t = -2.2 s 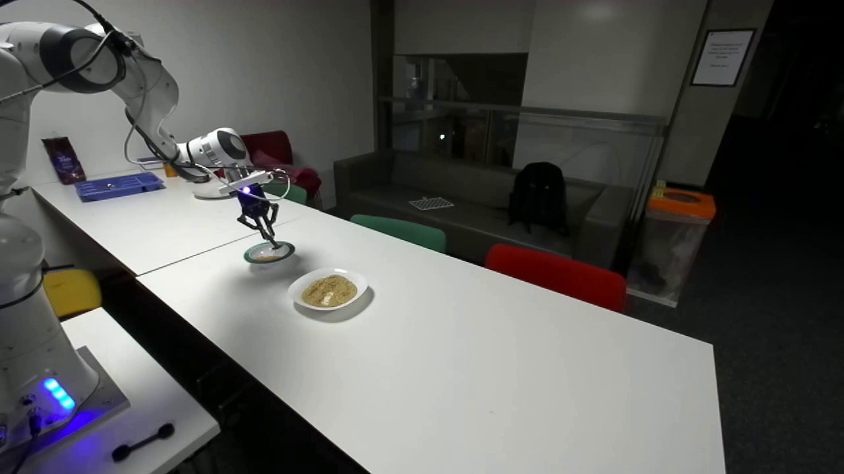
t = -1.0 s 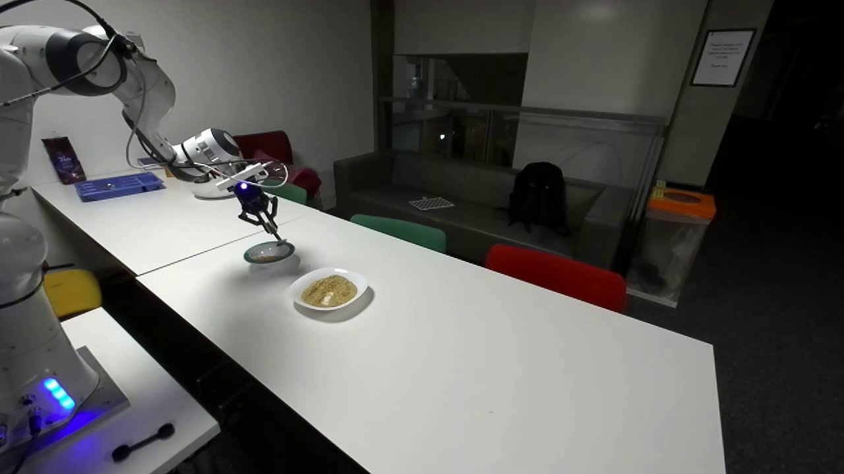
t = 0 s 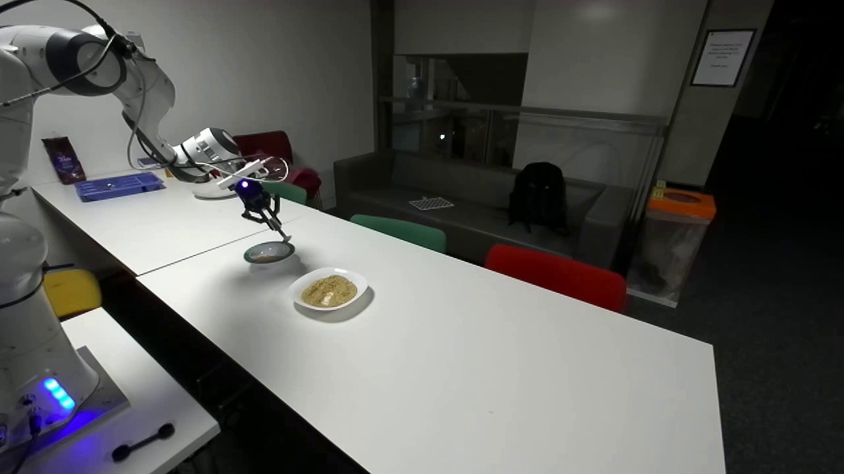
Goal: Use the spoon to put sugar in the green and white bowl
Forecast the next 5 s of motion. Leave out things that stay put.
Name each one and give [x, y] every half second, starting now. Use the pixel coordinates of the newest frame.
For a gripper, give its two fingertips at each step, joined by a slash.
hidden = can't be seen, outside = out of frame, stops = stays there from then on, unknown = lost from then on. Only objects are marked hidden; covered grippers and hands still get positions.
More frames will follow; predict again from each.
black-handled spoon: [283, 236] [288, 230] [294, 225] [300, 229] [303, 237] [296, 248] [284, 257] [281, 260] [282, 264] [289, 270] [294, 267]
gripper: [280, 228]/[277, 230] [285, 227]/[281, 228] [290, 215]/[287, 216] [298, 224]/[295, 225] [301, 241]/[298, 240] [291, 252]/[288, 251] [277, 263]/[274, 261] [274, 263]/[271, 261] [274, 272]/[272, 270] [282, 277]/[279, 275] [288, 274]/[285, 272]

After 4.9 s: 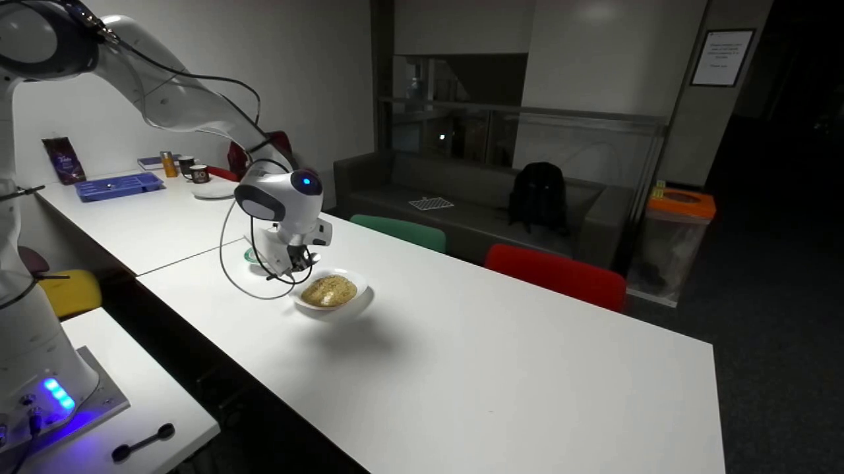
black-handled spoon: [294, 267] [295, 268] [295, 269] [297, 268] [298, 267] [299, 275] [302, 278] [304, 279] stops
gripper: [287, 274]/[285, 271] [287, 278]/[285, 275] [287, 276]/[285, 273] [287, 276]/[284, 274] [290, 274]/[287, 272] [292, 280]/[289, 278] [293, 287]/[291, 284] stops

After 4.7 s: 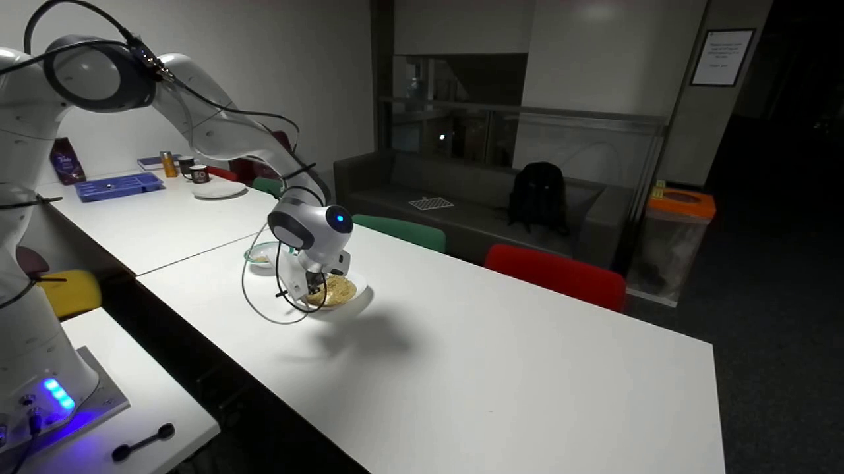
black-handled spoon: [306, 283] [308, 284] [309, 287] [309, 289] [311, 291] [315, 294] stops
gripper: [296, 292]/[293, 289] [297, 292]/[296, 289] [300, 295]/[298, 292] [300, 299]/[299, 295] [305, 301]/[303, 298] [306, 302]/[305, 299] [309, 304]/[307, 301] stops

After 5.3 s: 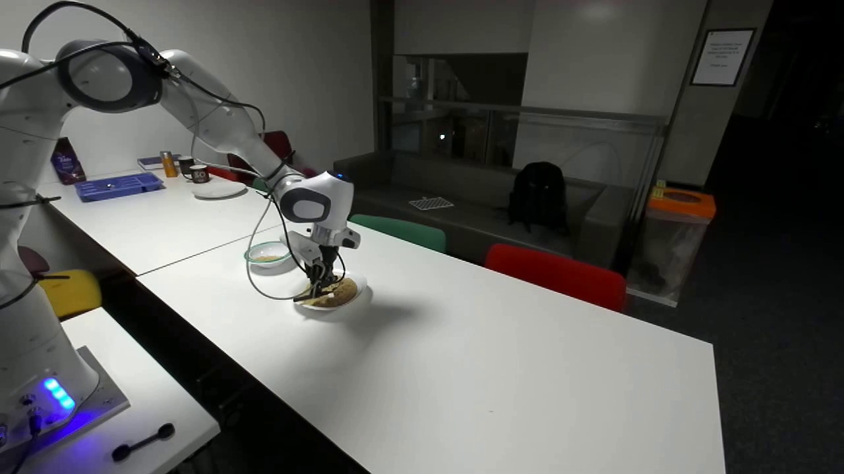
black-handled spoon: [322, 294] [321, 294] [318, 292] [315, 284] [311, 281] [309, 280] [310, 271] [311, 268] [311, 270] [307, 276] [316, 279]
gripper: [316, 298]/[313, 296] [315, 298]/[312, 296] [312, 295]/[309, 294] [309, 290]/[306, 288] [305, 287]/[303, 286] [302, 288]/[299, 286] [303, 278]/[301, 277] [304, 274]/[301, 273] [306, 277]/[303, 275] [298, 284]/[295, 283] [309, 286]/[306, 285]

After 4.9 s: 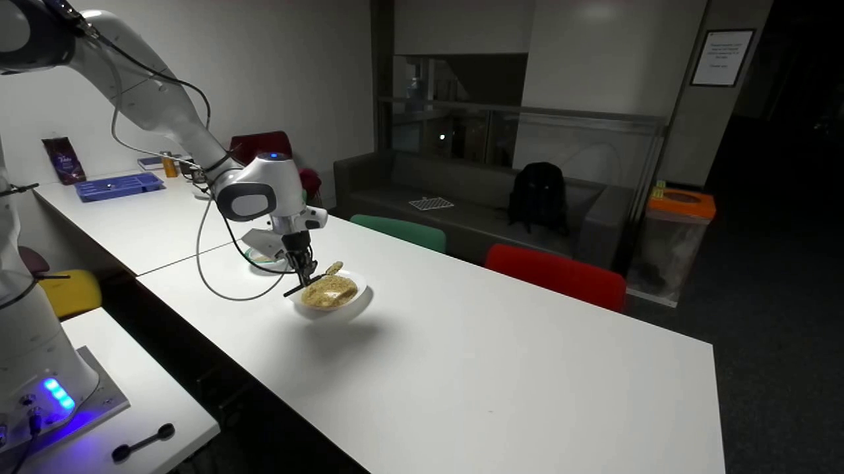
black-handled spoon: [315, 278] [317, 285] [314, 287] [310, 282] [303, 278] [301, 272] [302, 268] [302, 268] [302, 267] [301, 268] [292, 268]
gripper: [307, 286]/[305, 284] [310, 293]/[308, 292] [308, 293]/[306, 292] [304, 286]/[302, 285] [296, 282]/[294, 281] [292, 277]/[290, 276] stops

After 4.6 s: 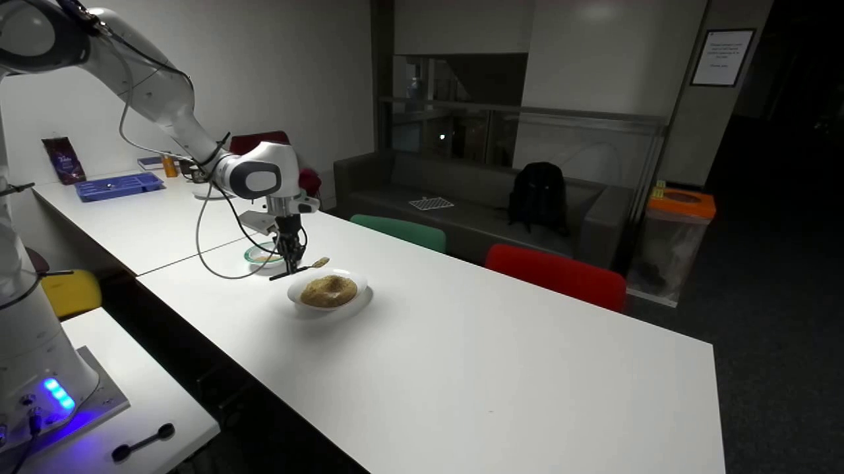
black-handled spoon: [301, 269] [290, 268] [280, 266] [271, 263] [264, 258] [256, 255] [249, 255] stops
gripper: [294, 274]/[292, 273] [288, 273]/[286, 272] [276, 272]/[273, 271] [265, 267]/[263, 266] [259, 261]/[256, 261] [251, 258]/[248, 257] stops

